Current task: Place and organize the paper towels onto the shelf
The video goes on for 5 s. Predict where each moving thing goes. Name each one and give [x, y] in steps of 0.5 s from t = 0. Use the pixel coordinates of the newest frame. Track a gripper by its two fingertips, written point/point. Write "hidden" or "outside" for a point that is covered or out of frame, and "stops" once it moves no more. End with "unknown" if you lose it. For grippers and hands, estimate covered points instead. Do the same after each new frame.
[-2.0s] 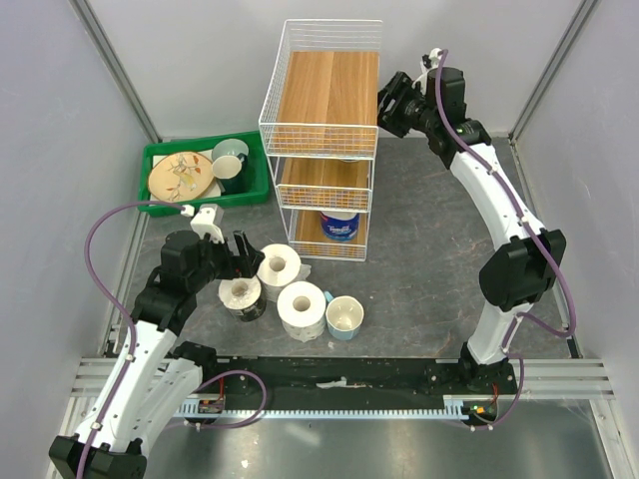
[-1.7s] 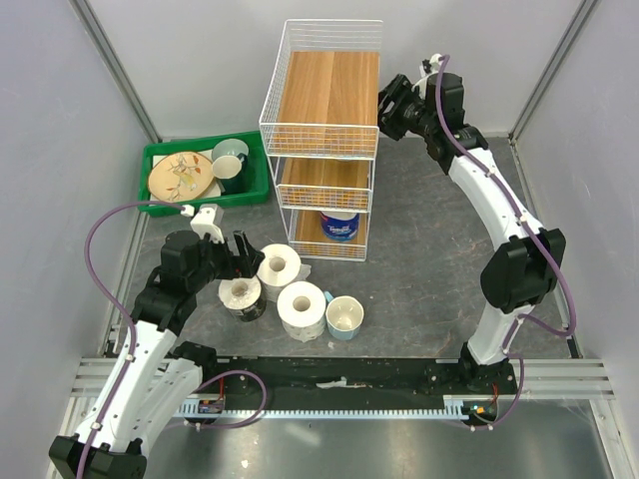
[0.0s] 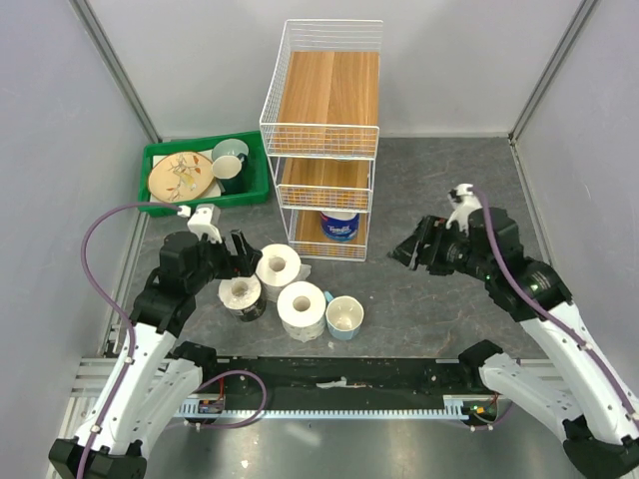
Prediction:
black-wrapped paper roll: [243, 298] [243, 298] [243, 298] [243, 298] [243, 298] [242, 298] [238, 297] [244, 295] [261, 292] [290, 292] [289, 292]
robot's left gripper: [231, 252]/[260, 252] [218, 251]/[248, 247] [204, 256]/[235, 247] stops
robot's right gripper: [388, 252]/[411, 256] [288, 305]/[313, 292] [238, 292]/[264, 284] [236, 293]/[263, 290] [240, 293]/[266, 293] [239, 292]/[264, 293] [245, 290]/[259, 291] [250, 293]/[262, 292] [269, 278]/[280, 278] [343, 269]/[349, 271] [313, 275]/[341, 278]

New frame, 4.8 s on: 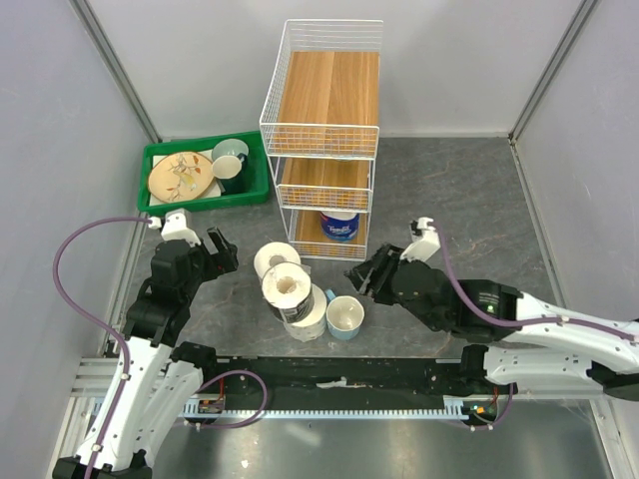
black-wrapped paper roll: [289, 292] [289, 292] [289, 292] [287, 293] [302, 279] [371, 271] [419, 246] [435, 218] [436, 192] [418, 153] [405, 143]
robot's right gripper: [344, 272]/[362, 276] [296, 275]/[325, 275] [285, 285]/[313, 282] [290, 286]/[310, 283] [312, 275]/[327, 274] [382, 273]/[395, 276] [446, 235]/[460, 241] [443, 221]/[459, 226] [471, 187]/[483, 195] [432, 138]/[442, 143] [422, 132]/[431, 135]

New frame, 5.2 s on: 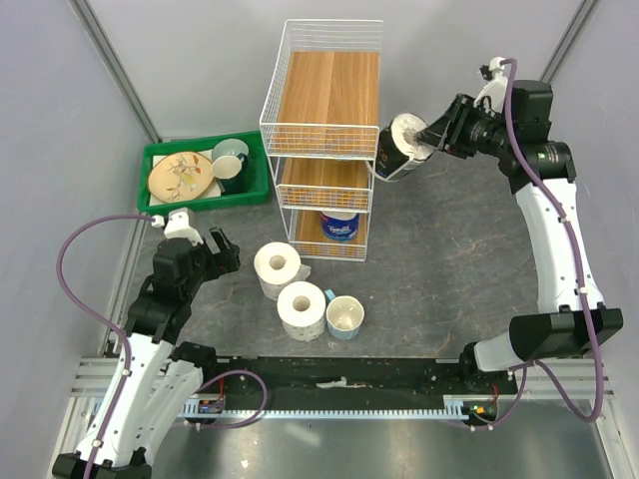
black-wrapped paper roll: [403, 147] [377, 163] [363, 166] [356, 167] stops
robot's right gripper: [416, 137]/[426, 140] [391, 153]/[401, 154] [377, 153]/[388, 154] [369, 153]/[379, 154] [364, 153]/[375, 154] [362, 152]/[377, 154] [358, 149]/[375, 153] [358, 146]/[374, 152] [364, 144]/[381, 151] [388, 145]/[405, 153] [388, 162]/[405, 170]

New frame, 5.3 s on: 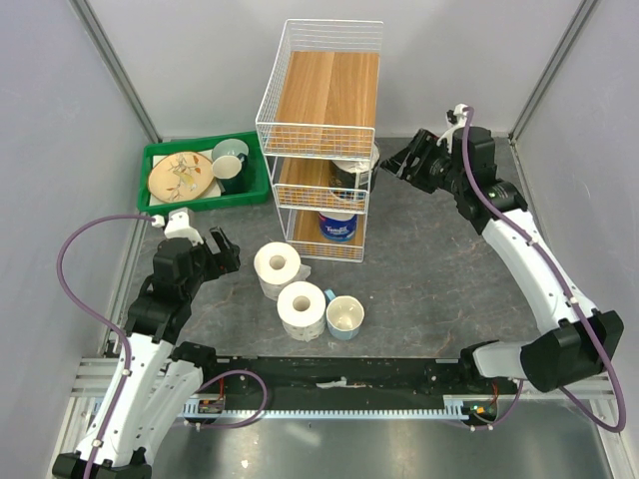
black-wrapped paper roll: [353, 170] [345, 172] [343, 173] [342, 173] [342, 173] [338, 171] [333, 169] stops
robot's right gripper: [383, 165]/[400, 173] [372, 167]/[388, 175] [369, 164]/[385, 173] [367, 178]/[383, 184] [363, 182]/[378, 186] [357, 177]/[371, 183] [355, 173]/[368, 180] [384, 152]/[400, 163] [378, 130]/[393, 143] [371, 129]/[384, 142] [368, 129]/[380, 141]

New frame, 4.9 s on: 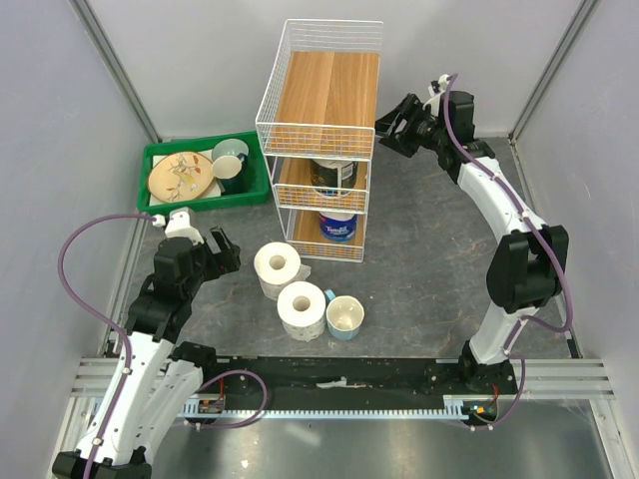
robot's right gripper: [368, 129]/[381, 141] [363, 129]/[376, 141] [384, 136]/[398, 150] [412, 164]/[427, 174] [369, 238]/[381, 230] [294, 286]/[316, 270] [308, 236]/[336, 230] [298, 222]/[326, 214] [304, 194]/[333, 188] [306, 190]/[334, 185] [310, 185]/[337, 180]

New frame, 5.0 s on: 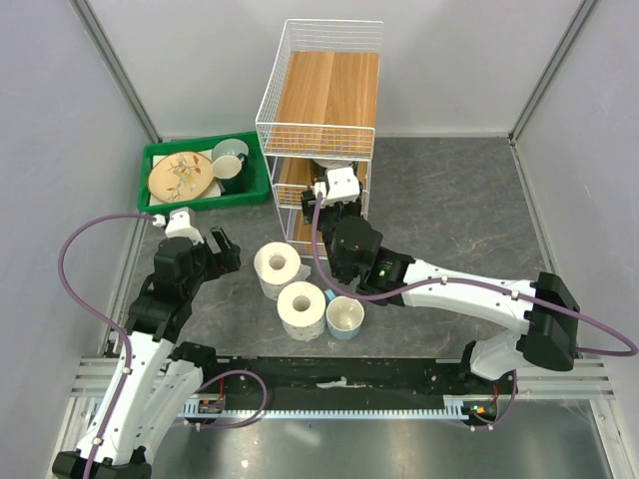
robot's left gripper: [205, 256]/[237, 247] [205, 256]/[237, 247] [205, 256]/[237, 247] [205, 256]/[237, 247] [205, 256]/[237, 247] [221, 256]/[251, 250] [229, 254]/[258, 249] [230, 254]/[259, 249] [233, 255]/[261, 250] stops
robot's right gripper: [310, 186]/[337, 180] [309, 181]/[336, 175] [309, 176]/[336, 171] [304, 188]/[331, 179] [318, 239]/[345, 227] [316, 301]/[342, 290] [305, 310]/[331, 297] [298, 303]/[324, 291] [300, 304]/[326, 292] [302, 304]/[323, 295] [304, 303]/[321, 295]

